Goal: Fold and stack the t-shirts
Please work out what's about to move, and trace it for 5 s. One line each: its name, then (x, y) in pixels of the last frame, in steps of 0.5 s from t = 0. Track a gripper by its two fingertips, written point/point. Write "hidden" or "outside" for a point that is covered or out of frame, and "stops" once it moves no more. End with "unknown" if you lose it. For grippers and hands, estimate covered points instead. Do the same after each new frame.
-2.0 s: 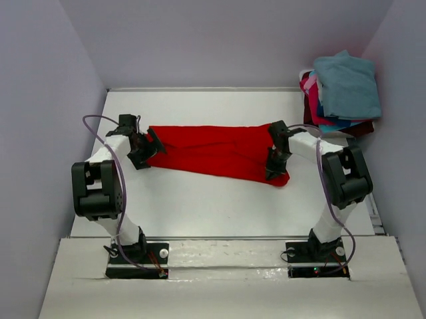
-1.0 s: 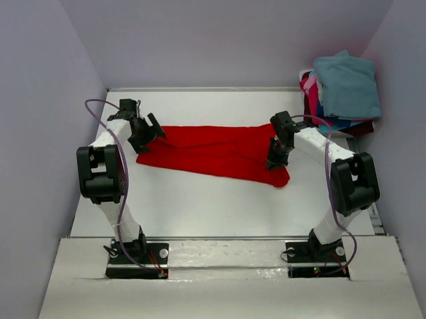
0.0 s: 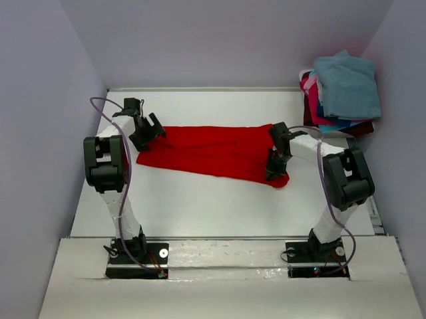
red t-shirt: (220, 153) (222, 163) stops
robot's left gripper: (151, 149)/(166, 138) (149, 160)/(165, 149) (146, 162)/(162, 151) stops
robot's right gripper: (267, 179)/(268, 179) (272, 188)/(273, 189) (269, 177)/(273, 178) (263, 171)/(268, 173) (263, 171)/(271, 174) (264, 174)/(270, 177) (266, 177)/(268, 178) (266, 174)/(267, 175) (266, 171)/(266, 171) (264, 171)/(269, 172) (265, 173)/(270, 175)

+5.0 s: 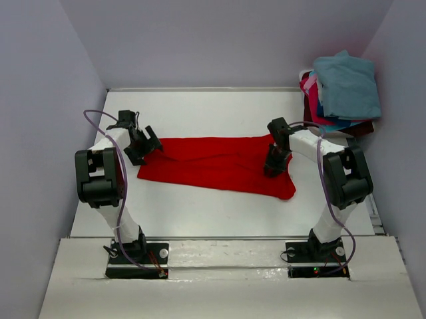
robot's right gripper: (266, 174)/(270, 176) (267, 176)/(269, 176) (267, 175)/(267, 175) (265, 168)/(265, 168) (262, 154)/(262, 154) (254, 141)/(254, 141) (251, 143)/(251, 143) (244, 136)/(244, 136) (237, 139)/(248, 140) (249, 144)/(261, 147) (262, 178)/(265, 179)

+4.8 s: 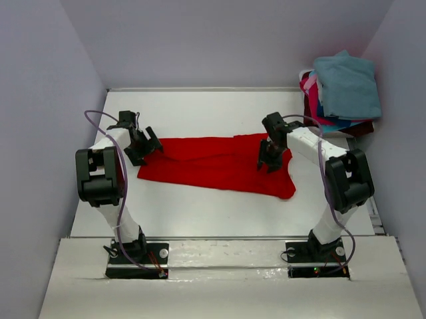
robot's left gripper: (146, 163)/(163, 152) (145, 160)/(162, 149) (145, 155)/(162, 145) (150, 153)/(156, 149) (149, 157)/(155, 153) (145, 152)/(154, 146) (148, 152)/(153, 148) (150, 150)/(150, 150) (148, 150)/(148, 150) (141, 149)/(141, 149) (137, 152)/(151, 142)
robot's right gripper: (258, 170)/(266, 172) (263, 181)/(265, 181) stops

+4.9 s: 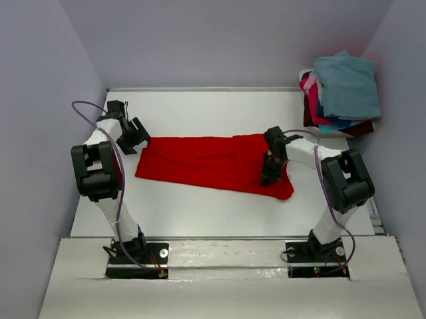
red t-shirt: (221, 164) (221, 164) (221, 164) (220, 163) (218, 161) (211, 157) (207, 161) (206, 167) stops
robot's left gripper: (136, 152)/(150, 142) (155, 146)/(169, 139) (166, 150)/(172, 148) (167, 154)/(172, 152) (168, 156)/(171, 154) (171, 166)/(172, 165) (170, 185)/(170, 185) (176, 201)/(176, 201) (172, 196)/(178, 194) (187, 149)/(193, 148) (201, 132)/(207, 130)
robot's right gripper: (262, 184)/(264, 184) (262, 184)/(264, 184) (262, 184)/(263, 184) (261, 183)/(263, 184) (255, 176)/(257, 176) (256, 158)/(258, 159) (250, 140)/(252, 141) (246, 137)/(250, 137) (243, 134)/(252, 136) (249, 137)/(261, 139) (253, 148)/(264, 151)

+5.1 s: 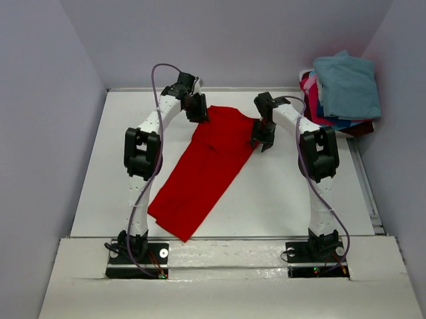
red t-shirt: (205, 169) (205, 169) (203, 169) (199, 168) (193, 166) (193, 166) (192, 166) (192, 165) (196, 165) (203, 163) (208, 162)
robot's left gripper: (205, 122)/(210, 121) (213, 132)/(218, 131) (211, 136)/(215, 135) (196, 134)/(200, 132) (186, 133)/(190, 130) (185, 132)/(189, 129) (184, 132)/(189, 129) (183, 132)/(188, 129) (184, 132)/(189, 129) (192, 132)/(197, 130) (194, 132)/(201, 128)
robot's right gripper: (253, 148)/(262, 151) (252, 145)/(260, 147) (249, 140)/(257, 143) (246, 140)/(256, 143) (231, 149)/(242, 152) (205, 177)/(216, 177) (189, 197)/(199, 197) (189, 204)/(199, 204) (206, 199)/(216, 201) (217, 196)/(227, 198) (222, 193)/(233, 196)

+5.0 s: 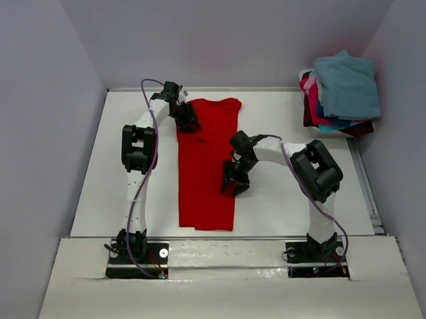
robot's left gripper: (194, 132)/(201, 128) (194, 132)/(206, 126) (195, 131)/(207, 125) (190, 118)/(204, 112) (187, 131)/(202, 125) (195, 162)/(212, 158) (202, 168)/(219, 166) (201, 169)/(218, 167) (194, 184)/(210, 181) (188, 191)/(202, 188) (185, 196)/(199, 193)
robot's right gripper: (222, 193)/(233, 196) (224, 193)/(235, 196) (227, 192)/(238, 195) (226, 188)/(238, 190) (225, 175)/(237, 177) (225, 151)/(237, 154) (244, 106)/(254, 112) (239, 142)/(250, 147) (234, 167)/(246, 171) (225, 193)/(237, 194) (208, 204)/(220, 203)

